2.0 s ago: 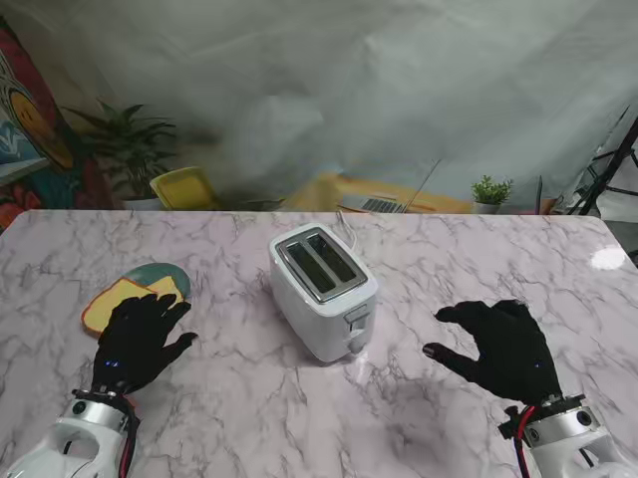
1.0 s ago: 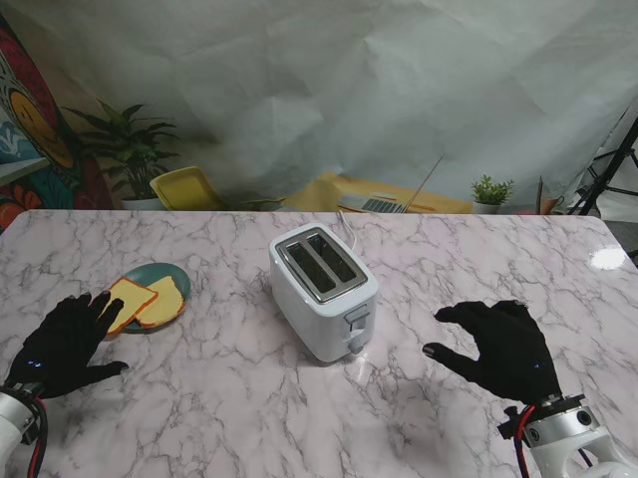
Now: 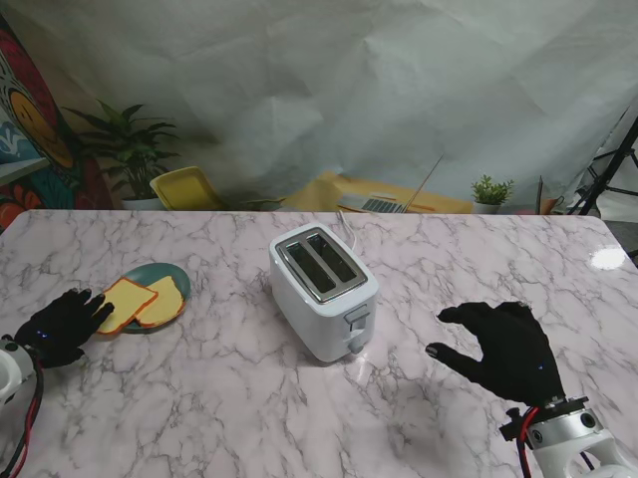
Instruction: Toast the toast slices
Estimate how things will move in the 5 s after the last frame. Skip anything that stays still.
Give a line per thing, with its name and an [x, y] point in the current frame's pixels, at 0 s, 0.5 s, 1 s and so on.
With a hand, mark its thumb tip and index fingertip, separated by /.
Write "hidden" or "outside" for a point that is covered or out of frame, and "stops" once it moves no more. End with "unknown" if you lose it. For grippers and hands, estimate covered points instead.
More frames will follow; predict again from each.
toast slice with orange crust: [119, 308] [120, 307] [125, 303] [125, 303] [125, 303] [123, 302] [120, 303] [112, 295] [108, 266] [168, 237] [246, 208]
left black-gloved robot hand: [83, 353]/[112, 306] [88, 350]/[116, 310] [104, 332]/[128, 306] [112, 326]/[131, 307] [116, 322]/[132, 309] [116, 321]/[131, 310] [114, 315]/[129, 308] [104, 285]/[118, 273] [98, 252]/[109, 237] [151, 223]/[164, 211] [221, 193]/[242, 181]
right black-gloved robot hand: [428, 350]/[439, 317] [425, 351]/[437, 318] [425, 350]/[436, 318] [425, 350]/[436, 318] [425, 350]/[436, 318] [424, 350]/[435, 318] [423, 349]/[434, 318] [424, 349]/[435, 318] [424, 349]/[435, 318] [403, 350]/[412, 319] [365, 308]/[372, 274]

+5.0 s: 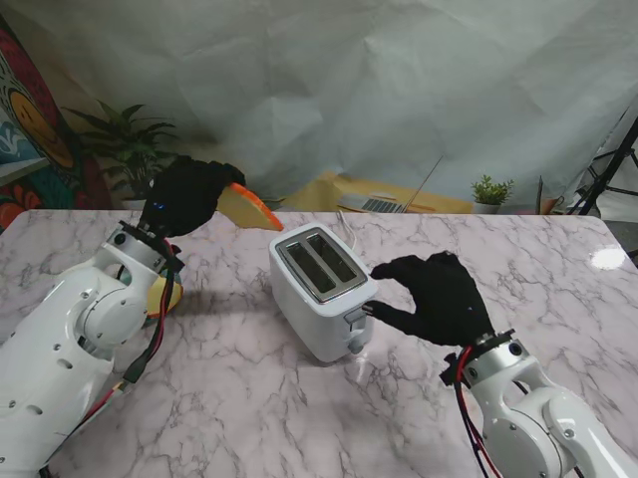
toast slice with orange crust: [246, 208] [287, 224] [328, 239] [348, 247] [360, 251] [359, 252] [358, 249] [369, 231] [356, 222] [346, 222] [341, 225]
left black-gloved robot hand: [221, 193]/[242, 181] [265, 204]/[291, 173] [308, 218]/[335, 170] [335, 224]/[364, 173] [344, 229]/[374, 175] [344, 231]/[372, 178] [342, 229]/[359, 171] [312, 216]/[322, 158] [277, 260]/[290, 202] [260, 291]/[276, 232] [251, 301]/[269, 243]
right black-gloved robot hand: [365, 308]/[372, 274] [347, 266]/[359, 221] [346, 254]/[361, 207] [346, 247]/[361, 205] [351, 239]/[359, 211] [352, 236]/[358, 212] [351, 232]/[355, 208] [367, 212]/[377, 190] [357, 203]/[369, 182] [347, 202]/[361, 183] [341, 206]/[356, 188]

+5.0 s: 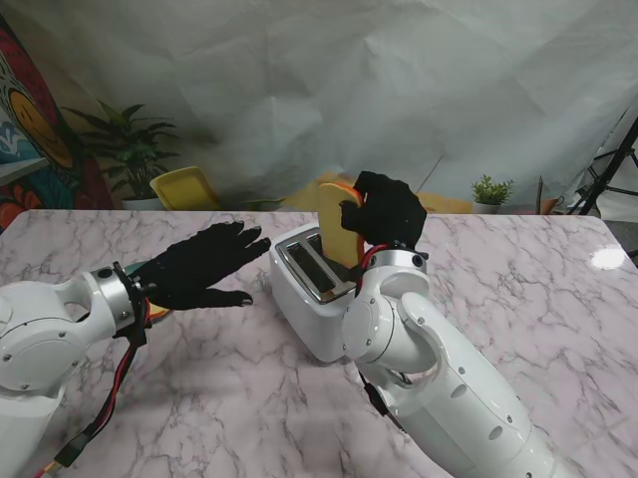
toast slice with orange crust: [341, 225] [338, 225] [343, 230] [334, 236] [324, 238] [328, 243] [333, 250] [334, 257] [333, 258] [340, 246] [341, 248]
left black-gloved robot hand: [251, 301]/[269, 243] [254, 301]/[275, 243] [262, 289]/[281, 233] [263, 286]/[281, 230] [260, 289]/[277, 233] [261, 289]/[278, 234] [263, 288]/[279, 234] [265, 289]/[281, 234] [266, 288]/[282, 233] [258, 289]/[271, 234] [226, 293]/[231, 238]
right black-gloved robot hand: [341, 206]/[356, 188] [340, 207]/[355, 190] [344, 213]/[358, 198] [335, 218]/[349, 203] [321, 222]/[334, 206] [328, 230]/[341, 212] [335, 241]/[347, 222] [337, 257]/[348, 238] [334, 267]/[346, 243] [334, 272]/[353, 224] [347, 300]/[356, 221]

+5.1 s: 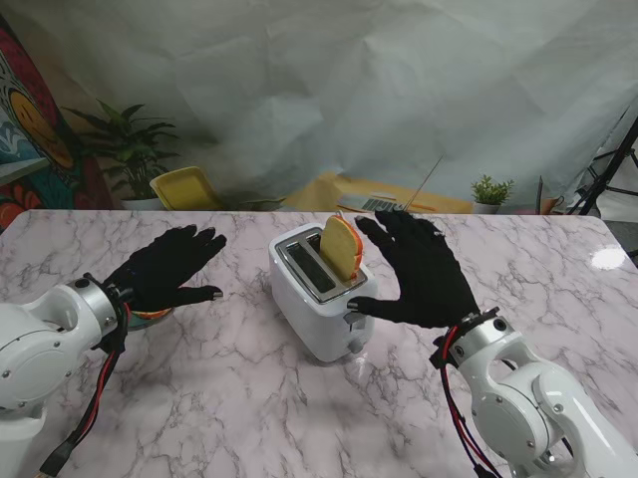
toast slice with orange crust: [152, 296] [152, 296] [152, 296] [152, 296] [151, 295] [151, 294] [150, 293] [148, 291] [145, 290] [137, 284] [150, 249]
left black-gloved robot hand: [221, 294]/[224, 239] [196, 313]/[188, 261] [175, 329]/[159, 280] [172, 333]/[153, 288] [174, 327]/[160, 289] [164, 318]/[162, 292] [159, 312]/[162, 291] [155, 306]/[158, 288] [146, 302]/[152, 284] [130, 275]/[138, 254] [134, 238]/[144, 223]
right black-gloved robot hand: [349, 305]/[357, 221] [344, 335]/[348, 249] [341, 356]/[340, 270] [342, 364]/[340, 278] [344, 363]/[343, 279] [344, 361]/[344, 280] [344, 360]/[344, 281] [344, 360]/[345, 281] [343, 356]/[344, 279] [341, 350]/[342, 274] [340, 350]/[337, 273]

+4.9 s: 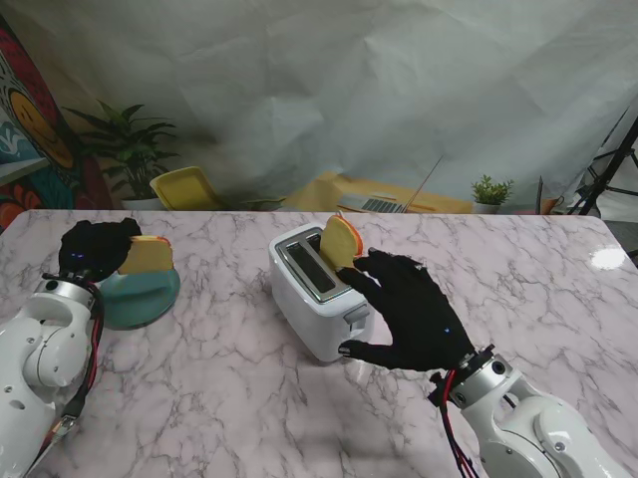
toast slice with orange crust: [143, 255] [187, 215] [257, 216] [283, 231] [299, 245] [300, 257] [300, 264] [306, 268] [308, 270] stops
left black-gloved robot hand: [129, 245]/[139, 229] [159, 204]/[174, 191] [227, 199]/[246, 188] [255, 208]/[274, 203] [273, 217]/[291, 215] [276, 226]/[294, 226] [277, 231]/[294, 235] [285, 237]/[302, 240] [292, 244]/[310, 246] stops
right black-gloved robot hand: [340, 350]/[338, 273] [339, 353]/[333, 274] [343, 352]/[335, 270] [345, 349]/[337, 268] [348, 348]/[340, 267] [350, 350]/[342, 268] stops

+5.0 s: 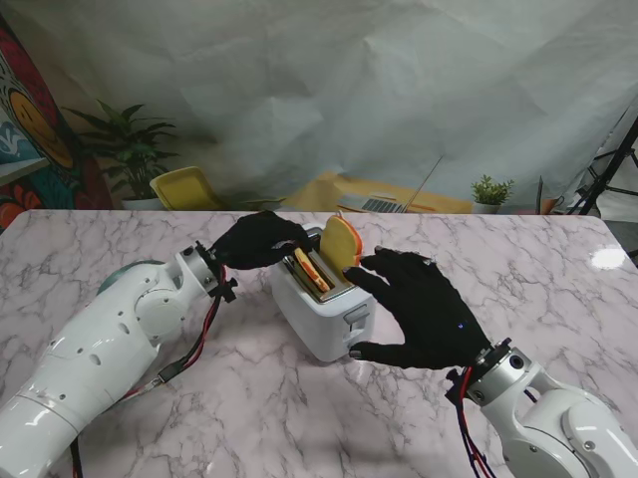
left black-gloved robot hand: [293, 248]/[310, 248] [292, 252]/[310, 231] [279, 254]/[296, 212] [270, 284]/[283, 240] [273, 301]/[288, 266] [283, 301]/[296, 266] [283, 304]/[298, 269] stops
right black-gloved robot hand: [351, 353]/[344, 271] [347, 352]/[340, 270] [345, 351]/[338, 270] [343, 351]/[337, 271] [343, 351]/[337, 271] [346, 351]/[341, 272] [350, 351]/[346, 275] [355, 356]/[352, 289] [351, 367]/[346, 305] [345, 384]/[339, 325] [343, 384]/[338, 328]

